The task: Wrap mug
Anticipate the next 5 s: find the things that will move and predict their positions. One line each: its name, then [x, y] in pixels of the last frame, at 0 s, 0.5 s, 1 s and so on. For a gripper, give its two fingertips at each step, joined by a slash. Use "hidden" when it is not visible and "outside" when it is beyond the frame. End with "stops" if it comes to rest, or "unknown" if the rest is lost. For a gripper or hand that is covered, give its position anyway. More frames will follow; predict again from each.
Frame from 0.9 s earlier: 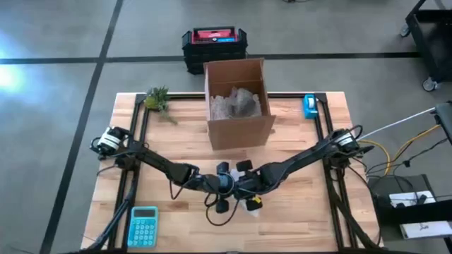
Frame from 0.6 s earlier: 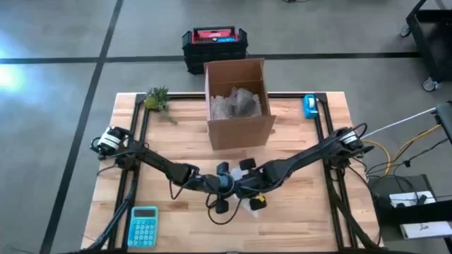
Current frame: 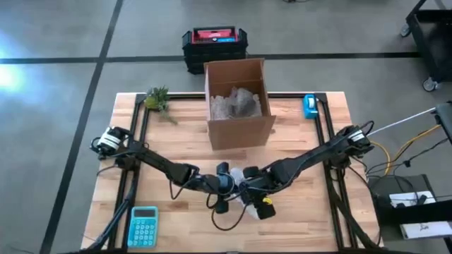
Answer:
bubble-wrapped mug: [244, 193] [243, 189] [242, 187] [245, 183] [237, 145] [231, 124] [225, 111] [223, 105] stops
left gripper: [242, 185]/[242, 188] [242, 185]/[242, 188] [242, 185]/[242, 188] [235, 186]/[235, 188] [223, 181]/[223, 183] [221, 180]/[221, 183] [221, 181]/[221, 183] [220, 180]/[220, 182] [218, 178]/[218, 179] [209, 166]/[209, 167] [191, 150]/[191, 152]
right gripper: [236, 189]/[242, 202] [234, 188]/[239, 200] [235, 188]/[238, 197] [239, 184]/[242, 191] [235, 148]/[238, 155] [230, 125]/[233, 133] [226, 108]/[229, 117] [234, 102]/[236, 112] [250, 103]/[251, 116] [266, 119]/[266, 130] [271, 146]/[271, 148]

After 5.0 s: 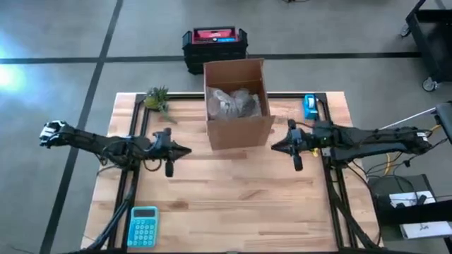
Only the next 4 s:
left gripper: [191, 150]/[191, 152] [186, 152]/[186, 154] [182, 149]/[182, 150] [180, 147]/[180, 149] [180, 148]/[180, 149] [180, 148]/[180, 150] [181, 149]/[181, 151] [183, 152]/[183, 153] [184, 154]/[184, 155]
right gripper: [271, 146]/[271, 148] [275, 152]/[275, 156] [282, 152]/[283, 157] [284, 147]/[285, 152] [284, 143]/[284, 149] stops

